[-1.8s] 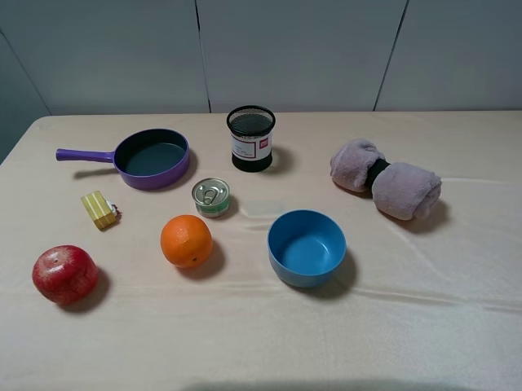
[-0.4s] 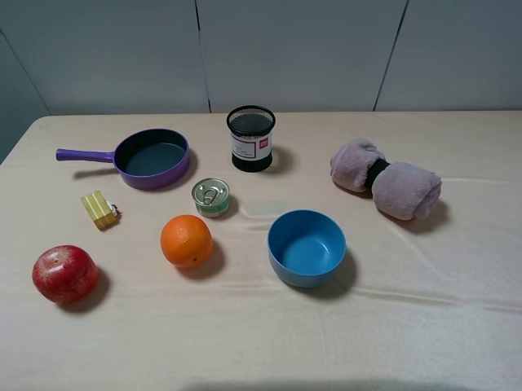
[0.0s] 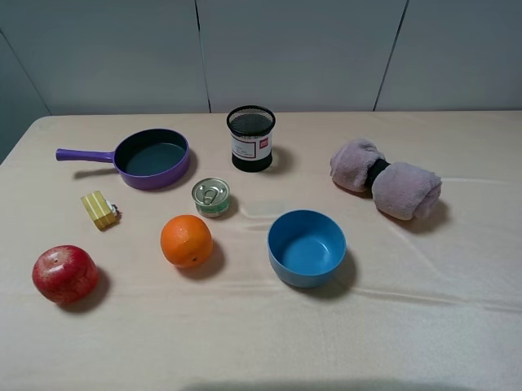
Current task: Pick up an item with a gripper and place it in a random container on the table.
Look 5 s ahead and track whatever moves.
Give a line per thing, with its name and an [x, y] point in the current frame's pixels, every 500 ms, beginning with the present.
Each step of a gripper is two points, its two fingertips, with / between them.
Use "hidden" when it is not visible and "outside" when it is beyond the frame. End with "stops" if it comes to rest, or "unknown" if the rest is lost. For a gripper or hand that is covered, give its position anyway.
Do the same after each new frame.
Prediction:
black robot gripper: outside outside outside outside [0, 144]/[29, 152] [0, 157]/[51, 165] [0, 171]/[69, 177] [13, 187]/[86, 179] [39, 204]/[108, 192] [64, 219]/[127, 207] [71, 219]/[132, 208]

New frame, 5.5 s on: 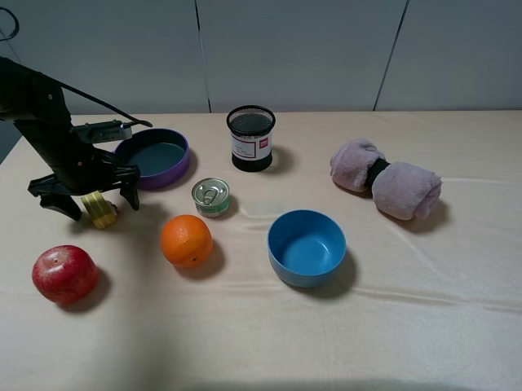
yellow toy cake slice: [100, 210] [103, 210] [102, 212] [99, 214] [90, 202] [115, 192] [164, 190] [213, 188] [264, 190] [298, 200] [308, 220]
black robot gripper: [78, 220]/[136, 209] [87, 218]/[124, 212] [91, 216]/[119, 212] [90, 215]/[115, 214] [81, 201]/[109, 203] [106, 189]/[136, 195] [157, 184]/[186, 194] [208, 179]/[236, 192] [262, 180]/[289, 194] [297, 191]/[323, 203] [306, 212]/[329, 224]

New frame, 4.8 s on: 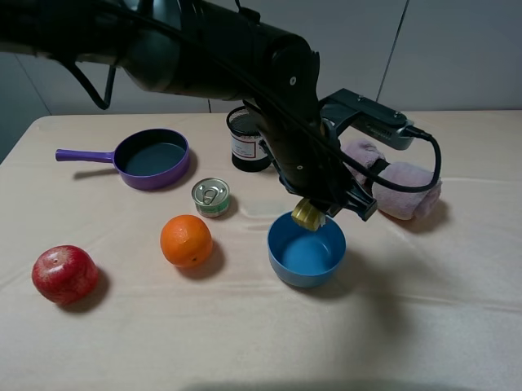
yellow toy cake slice: [310, 213] [306, 227] [307, 232] [310, 247] stops
black robot gripper: [308, 204]/[332, 217] [304, 220]/[326, 232] [306, 225]/[329, 236] [293, 223]/[337, 255] [288, 220]/[341, 260] [288, 219]/[342, 259] [268, 200]/[324, 252] [246, 191]/[293, 251] [224, 183]/[260, 252] [152, 202]/[162, 288] [46, 237]/[87, 316]

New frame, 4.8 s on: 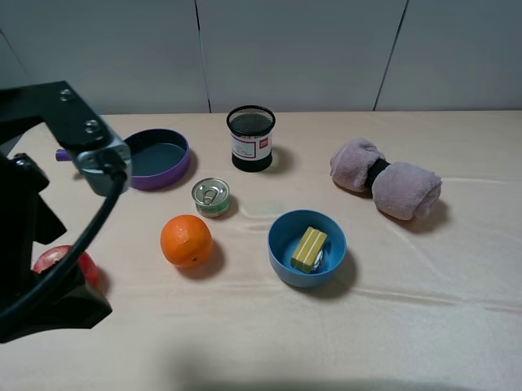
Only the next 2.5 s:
black robot gripper: [66, 231]/[112, 311] [3, 248]/[34, 328] outside outside outside outside

